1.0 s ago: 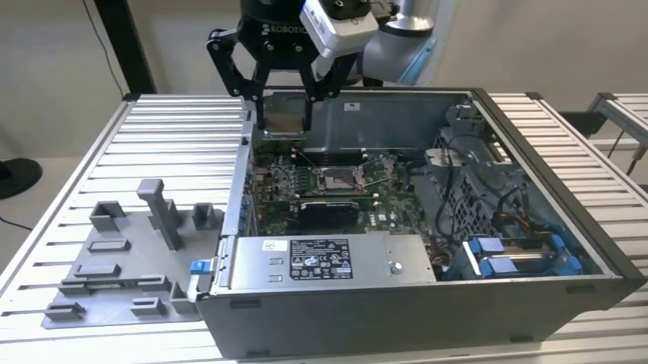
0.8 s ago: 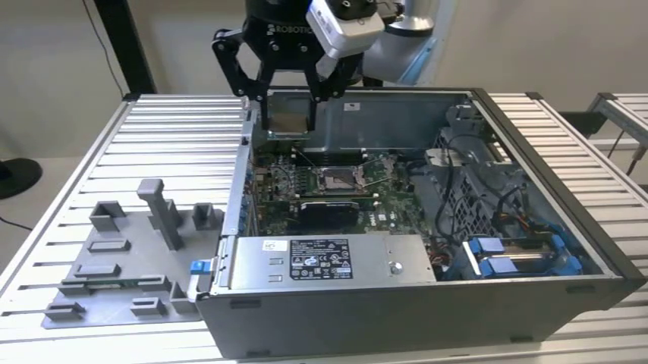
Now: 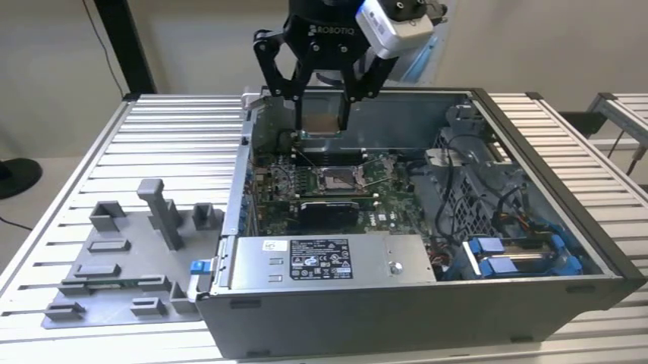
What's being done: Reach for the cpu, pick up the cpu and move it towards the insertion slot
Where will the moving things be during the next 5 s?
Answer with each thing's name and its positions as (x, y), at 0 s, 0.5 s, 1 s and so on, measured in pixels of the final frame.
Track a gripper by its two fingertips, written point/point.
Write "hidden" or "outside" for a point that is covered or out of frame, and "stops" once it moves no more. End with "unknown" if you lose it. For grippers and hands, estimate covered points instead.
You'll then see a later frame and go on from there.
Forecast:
square metal CPU chip: (320, 123) (335, 123) (350, 123) (365, 122) (367, 119) (365, 114) (363, 110) (361, 105) (358, 101) (355, 97) (352, 93)
black two-finger gripper: (299, 128)/(342, 129) (314, 128)/(357, 129) (329, 128)/(372, 129) (344, 127)/(387, 128) (346, 124)/(388, 125) (345, 119)/(386, 120) (343, 115)/(384, 116) (342, 110)/(381, 111) (339, 106)/(377, 107) (336, 101)/(373, 103) (335, 97)/(370, 99)

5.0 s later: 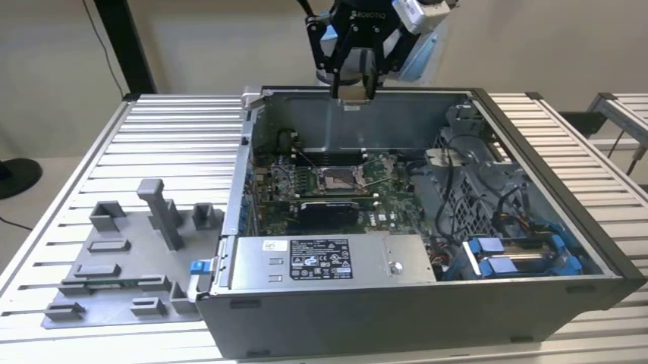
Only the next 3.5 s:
black two-finger gripper: (335, 97)/(370, 99) (333, 91)/(366, 92) (333, 88)/(366, 89) stops

